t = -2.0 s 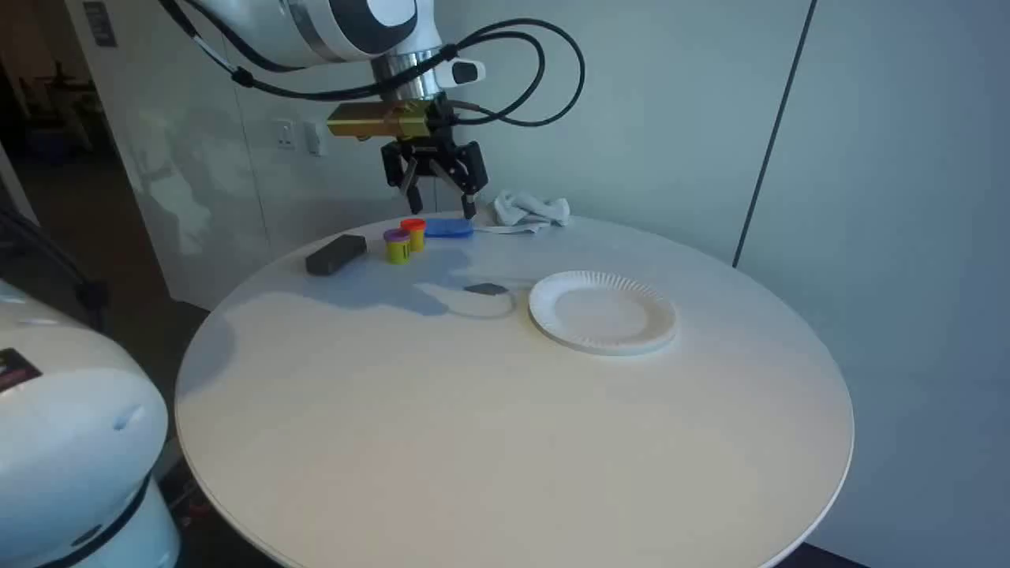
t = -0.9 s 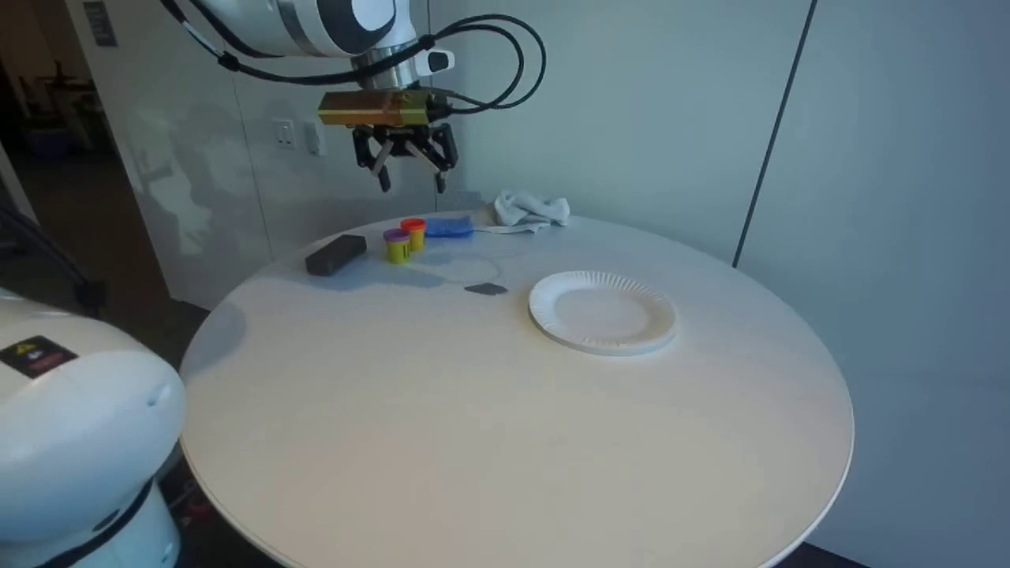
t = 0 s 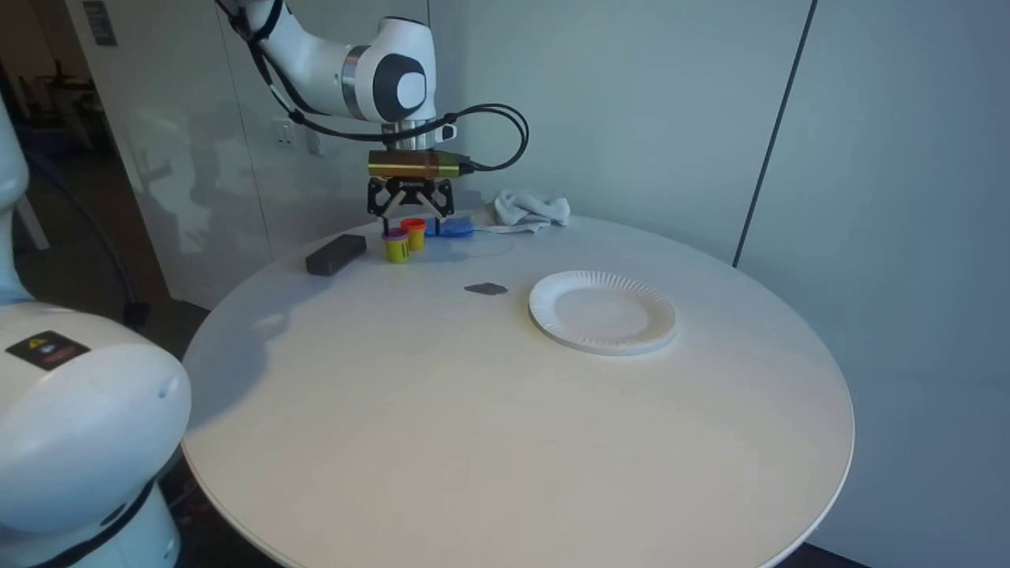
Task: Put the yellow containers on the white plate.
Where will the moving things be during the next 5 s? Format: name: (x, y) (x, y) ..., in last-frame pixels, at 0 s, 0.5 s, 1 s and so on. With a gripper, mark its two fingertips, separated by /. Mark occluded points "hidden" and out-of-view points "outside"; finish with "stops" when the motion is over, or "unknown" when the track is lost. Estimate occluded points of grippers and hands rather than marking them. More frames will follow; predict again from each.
gripper: (436, 234)/(390, 234) (427, 237)/(382, 234) (419, 213)/(373, 211) (410, 227)/(363, 223) (405, 242)/(357, 240) (411, 250)/(364, 250) (418, 244)/(373, 246) (410, 244)/(384, 245) (408, 243)/(392, 244) (430, 246)/(389, 249) (430, 254)/(390, 255)

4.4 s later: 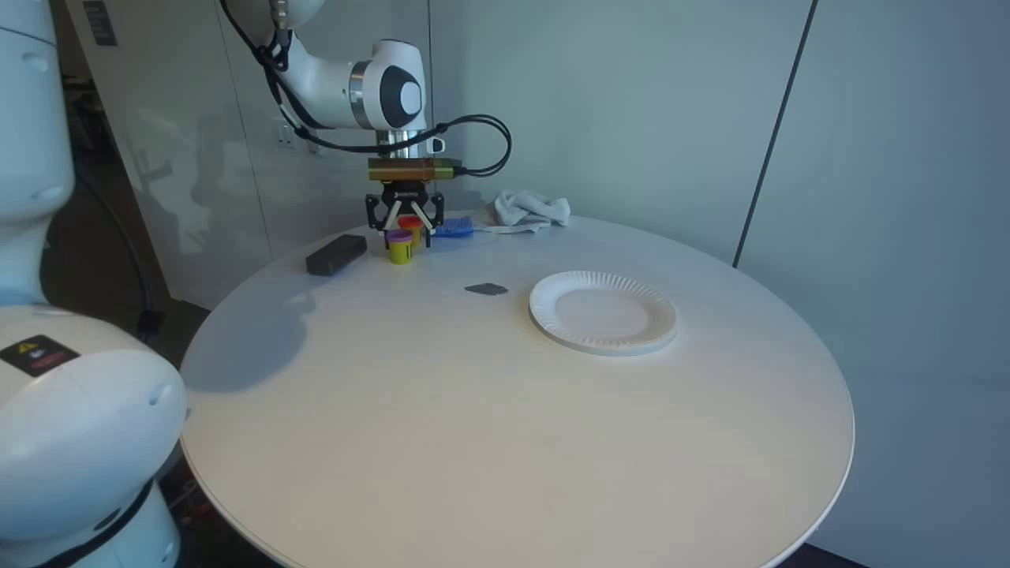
yellow tub with purple lid: (399, 246) (409, 245) (420, 244) (436, 237) (479, 231) (524, 246) (559, 269) (583, 297) (598, 314) stops
gripper: (427, 246)/(390, 248) (432, 252)/(388, 254) (422, 258)/(400, 258) (452, 245)/(430, 248) (500, 235)/(477, 242) (549, 259)/(526, 263) (587, 266)/(563, 270) (590, 262)/(545, 265) (519, 223)/(475, 229) (462, 195)/(418, 198) (423, 199)/(379, 200)

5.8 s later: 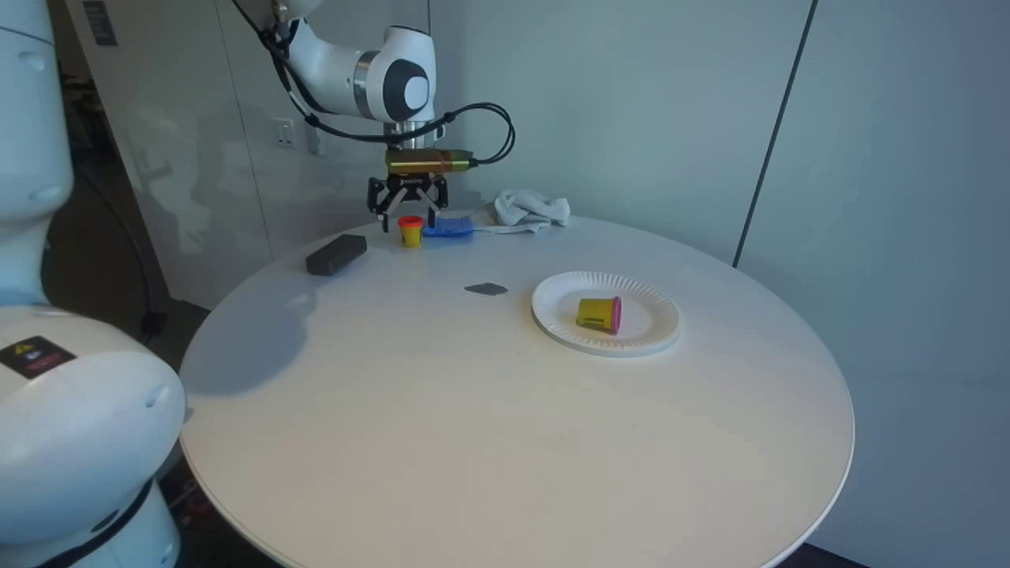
yellow tub with red lid: (410, 232) (410, 232) (411, 232) (417, 231) (435, 207) (476, 195) (513, 220) (542, 250) (565, 258) (581, 265) (590, 277)
gripper: (429, 227)/(388, 231) (431, 229)/(391, 235) (433, 230)/(396, 237) (427, 237)/(408, 241) (439, 219)/(420, 223) (495, 190)/(473, 196) (535, 226)/(510, 232) (560, 265)/(536, 266) (589, 265)/(565, 266) (595, 281)/(572, 278) (610, 285)/(577, 279)

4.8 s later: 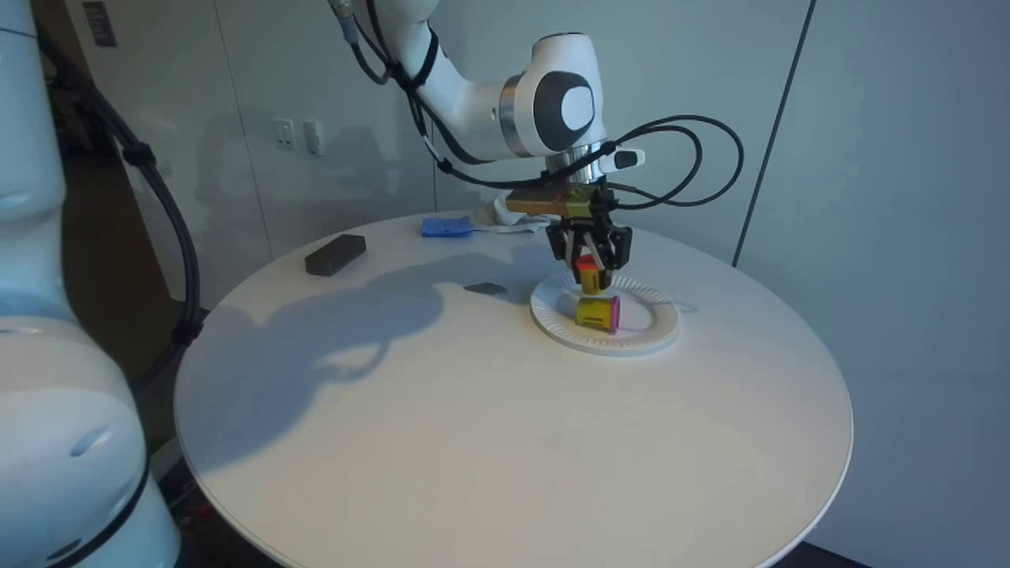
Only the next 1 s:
gripper: (606, 288)/(582, 284) (605, 280)/(560, 271) (616, 251)/(571, 259)

